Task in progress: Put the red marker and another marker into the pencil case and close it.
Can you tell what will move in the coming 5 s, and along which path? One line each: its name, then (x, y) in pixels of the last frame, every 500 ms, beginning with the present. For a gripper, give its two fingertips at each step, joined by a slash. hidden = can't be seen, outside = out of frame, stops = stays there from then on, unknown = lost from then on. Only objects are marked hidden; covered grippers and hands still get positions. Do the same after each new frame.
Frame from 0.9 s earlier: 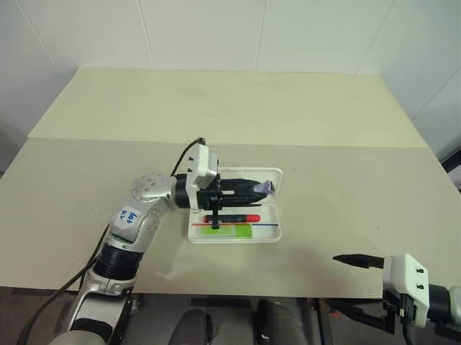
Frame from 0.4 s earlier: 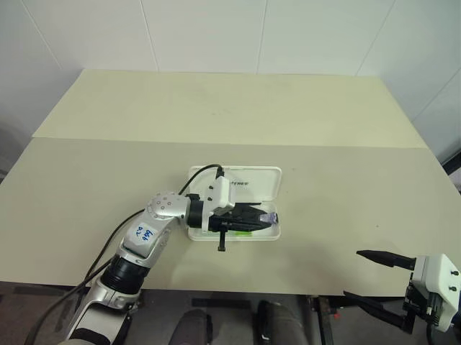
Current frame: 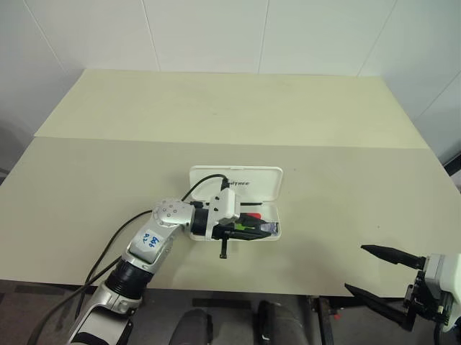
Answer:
left gripper: (269, 224)/(272, 234) (271, 226)/(274, 237) (266, 219)/(268, 229) (265, 218)/(267, 227) (268, 218)/(270, 232) (274, 206)/(276, 242) (274, 183)/(278, 223) (225, 120)/(241, 155) (182, 98)/(202, 120) (176, 142)/(182, 146) (190, 162)/(191, 164)
right gripper: (360, 247)/(344, 284) (363, 241)/(344, 277) (369, 249)/(349, 285) (370, 251)/(350, 286) (368, 248)/(347, 281) (368, 246)/(346, 279) (367, 243)/(345, 275) (360, 231)/(339, 263) (355, 217)/(334, 250) (346, 201)/(328, 236) (342, 200)/(326, 234)

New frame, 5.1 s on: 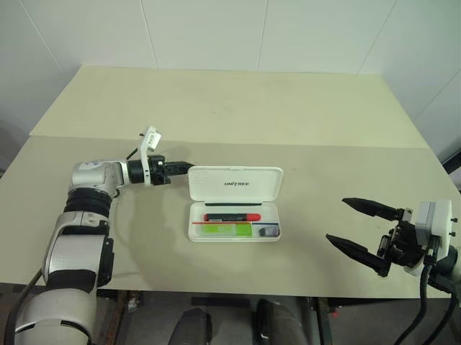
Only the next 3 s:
white pencil case: (236, 203) (237, 208) (236, 219) stops
left gripper: (194, 165)/(194, 167) (208, 171)/(209, 173) (214, 197)/(215, 200) (215, 214)/(217, 217) (216, 224)/(217, 226) (220, 213)/(221, 216) (223, 149)/(230, 164)
right gripper: (341, 200)/(326, 234) (346, 218)/(332, 252) (354, 217)/(338, 251) (353, 223)/(337, 257) (355, 224)/(340, 260) (353, 221)/(337, 255) (341, 203)/(328, 236)

